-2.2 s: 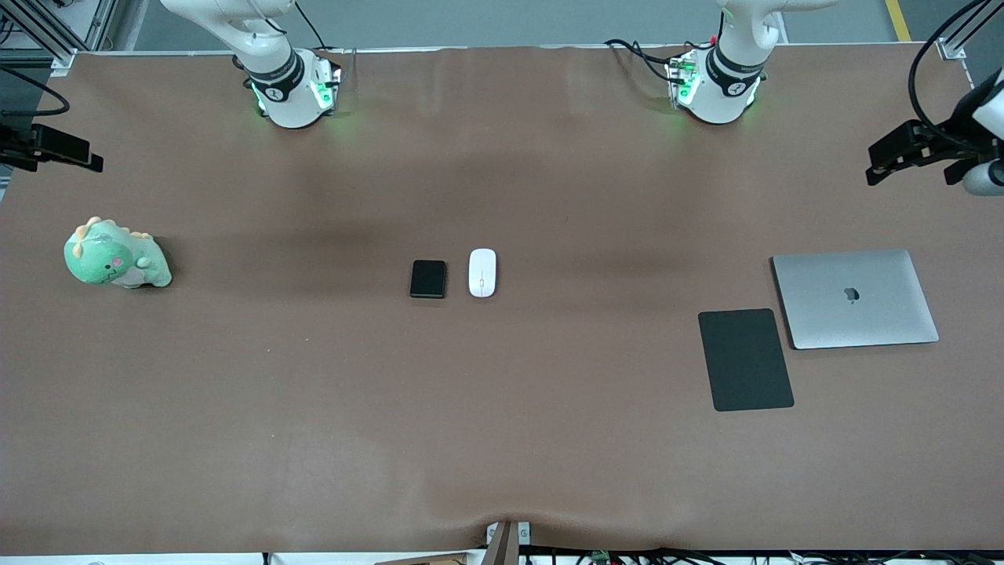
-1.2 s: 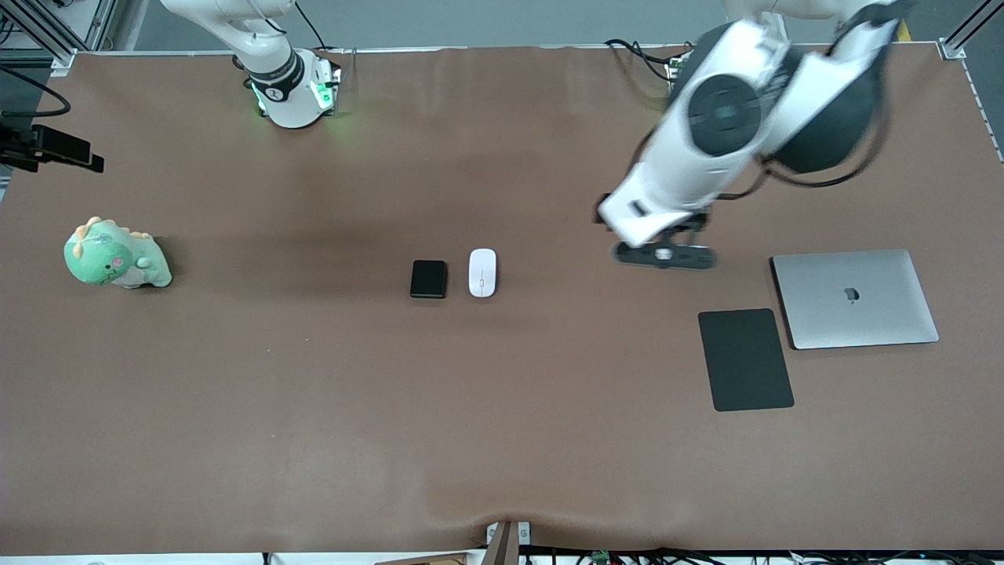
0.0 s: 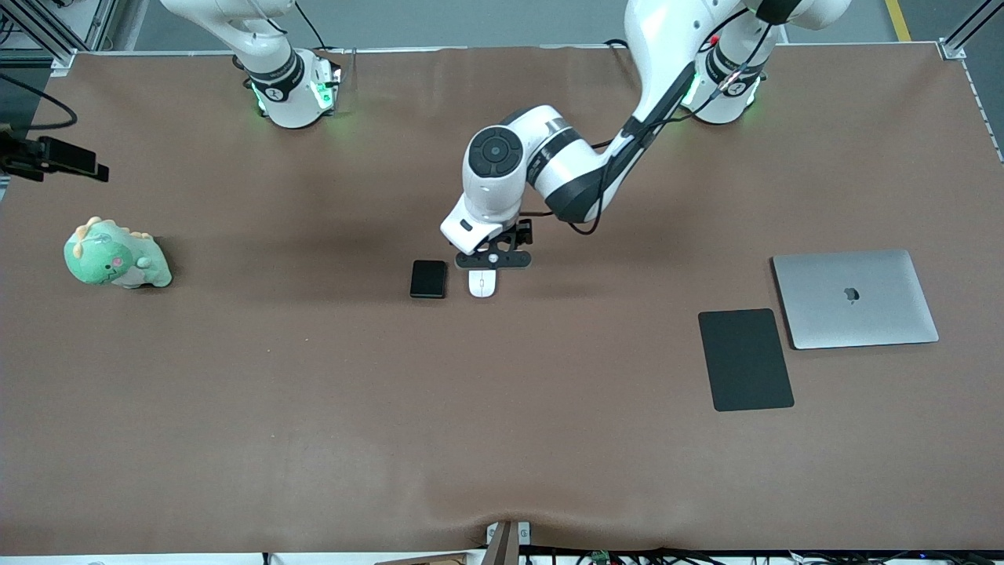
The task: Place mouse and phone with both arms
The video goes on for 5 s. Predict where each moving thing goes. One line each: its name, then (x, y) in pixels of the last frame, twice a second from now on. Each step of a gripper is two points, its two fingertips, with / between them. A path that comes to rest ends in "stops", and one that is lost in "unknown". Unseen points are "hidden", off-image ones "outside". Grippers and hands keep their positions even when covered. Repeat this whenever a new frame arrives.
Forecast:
white computer mouse: (482, 272) (482, 272) (482, 272) (483, 274) hidden hidden hidden (742, 372) (744, 364) stops
robot's left gripper: (466, 247)/(510, 246) (462, 261)/(503, 261) (461, 268)/(501, 268) (471, 271)/(496, 272) (479, 290)/(506, 289) (567, 345)/(595, 340) (684, 377)/(713, 375) (726, 376)/(755, 375) (728, 365)/(756, 364) (732, 366)/(759, 364) (731, 372)/(773, 370)
robot's right gripper: (47, 176)/(107, 176) (86, 208)/(141, 208) (118, 234)/(172, 231) (139, 267)/(190, 262) (171, 268)/(221, 265) (243, 274)/(289, 273) (303, 272)/(347, 271) (362, 276)/(405, 275) (389, 288)/(429, 286) (403, 284)/(442, 284) (412, 282)/(447, 282)

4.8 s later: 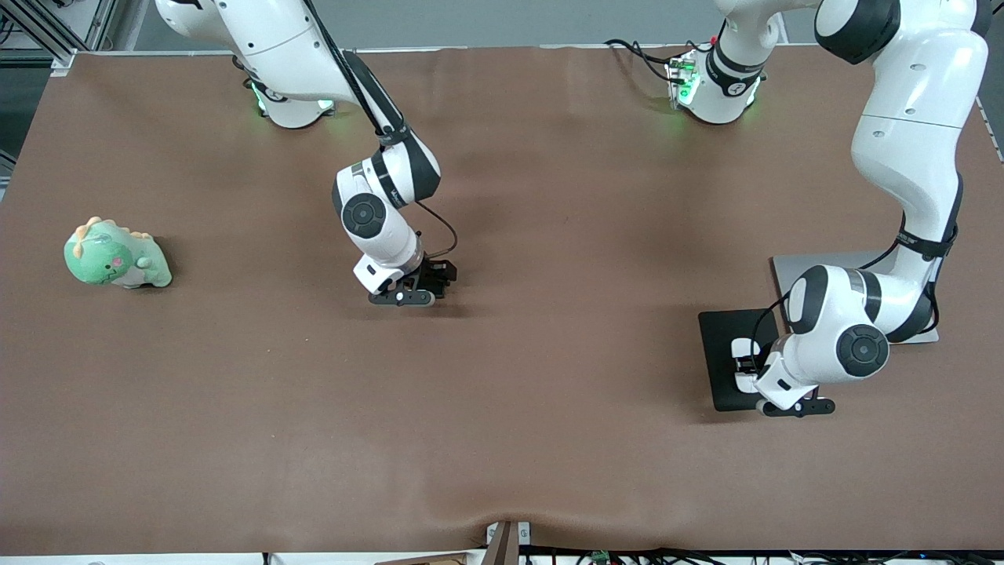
small black phone: (428, 279) (428, 279) (391, 278) (348, 276) (305, 274) (256, 271) (240, 267) stops
robot's left gripper: (730, 368)/(769, 365) (745, 381)/(791, 378) (784, 328)/(839, 324) (795, 330)/(853, 324) (813, 331)/(873, 326) (823, 276)/(887, 275) (850, 220)/(920, 222) (859, 187)/(930, 192) (843, 176)/(913, 181) (841, 178)/(910, 181) (836, 191)/(904, 195)
robot's right gripper: (409, 282)/(447, 282) (414, 281)/(446, 281) (391, 275)/(423, 278) (346, 273)/(378, 276) (289, 277)/(322, 277) (238, 275)/(270, 273) (222, 269)/(253, 269) (222, 267)/(257, 267) (222, 272)/(260, 270) (183, 278)/(224, 274) (121, 285)/(166, 278)

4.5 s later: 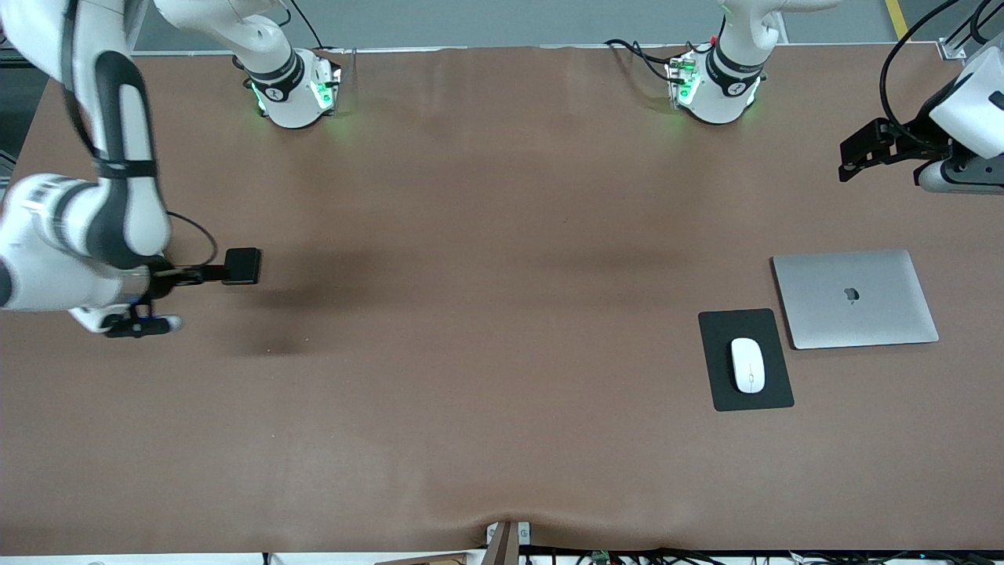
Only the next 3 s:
robot's right gripper: (188, 278)/(228, 274) (124, 284)/(169, 278) (67, 282)/(116, 273) (35, 225)/(89, 220) (41, 181)/(99, 178) (57, 167)/(113, 168) (47, 166)/(108, 170)

